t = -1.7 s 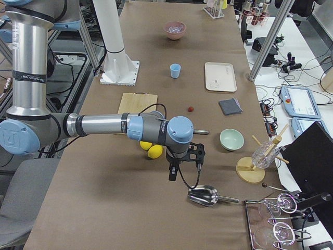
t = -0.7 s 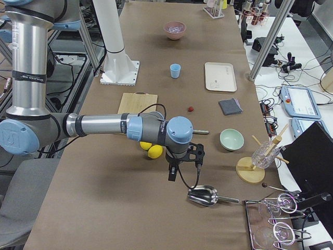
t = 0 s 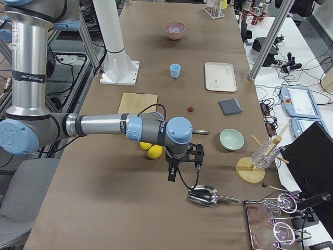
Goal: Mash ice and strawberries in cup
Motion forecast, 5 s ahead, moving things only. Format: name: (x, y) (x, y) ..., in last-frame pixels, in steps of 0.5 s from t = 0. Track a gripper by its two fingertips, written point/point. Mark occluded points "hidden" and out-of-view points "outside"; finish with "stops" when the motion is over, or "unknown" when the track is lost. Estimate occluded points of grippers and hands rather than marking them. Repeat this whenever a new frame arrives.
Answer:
robot's left gripper: (191, 0)/(191, 4) (191, 1)/(191, 5) (189, 11)/(189, 14) (182, 25)/(183, 28) (176, 28)/(178, 31) (175, 28)/(176, 31) (174, 29)/(176, 32) (175, 29)/(176, 32) stops

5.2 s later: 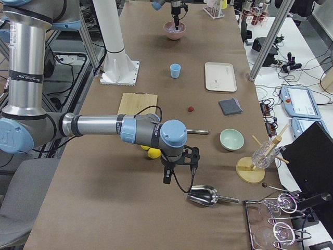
clear ice cube: (177, 30) (177, 29) (183, 30) (183, 39) (181, 49) (179, 55) (176, 61) hidden hidden hidden hidden
robot's left gripper: (175, 31)/(176, 32) (175, 31)/(176, 32) (181, 32)/(182, 33) (186, 37)/(187, 38) (180, 51)/(180, 52) (174, 61)/(175, 62) (175, 64)/(176, 66) (174, 64)/(176, 67) (174, 61)/(176, 66) (176, 50)/(177, 55) (180, 37)/(179, 42)

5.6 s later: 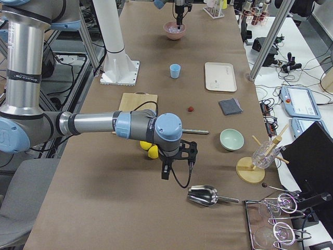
robot's left gripper: (180, 28)/(178, 32) (177, 23)/(175, 26) (177, 25)/(175, 28) (175, 29)/(173, 32) (174, 32)/(172, 34) (173, 32)/(172, 34) stops

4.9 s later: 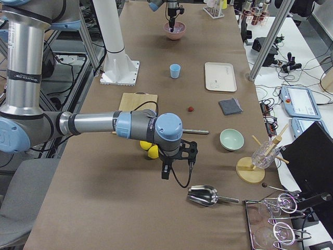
clear ice cube: (172, 32) (176, 32) (181, 32) (181, 43) (179, 55) (177, 63) (176, 65) hidden hidden hidden hidden
robot's left gripper: (171, 34)/(171, 35) (171, 32)/(171, 33) (179, 33)/(179, 34) (181, 43)/(181, 44) (179, 57)/(179, 58) (177, 64)/(177, 66) (176, 64)/(177, 67) (177, 54)/(177, 59) (179, 41)/(178, 45) (178, 32)/(176, 35) (176, 24)/(173, 28)

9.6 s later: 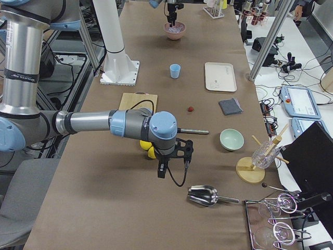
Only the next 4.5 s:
robot's left gripper: (172, 29)/(170, 30) (173, 30)/(171, 31) (173, 31)/(171, 32) (172, 31)/(170, 32) (171, 31)/(169, 32) (171, 31)/(170, 32) (171, 31)/(170, 32) (170, 31)/(169, 31) (176, 30)/(176, 30) (184, 34)/(183, 34)

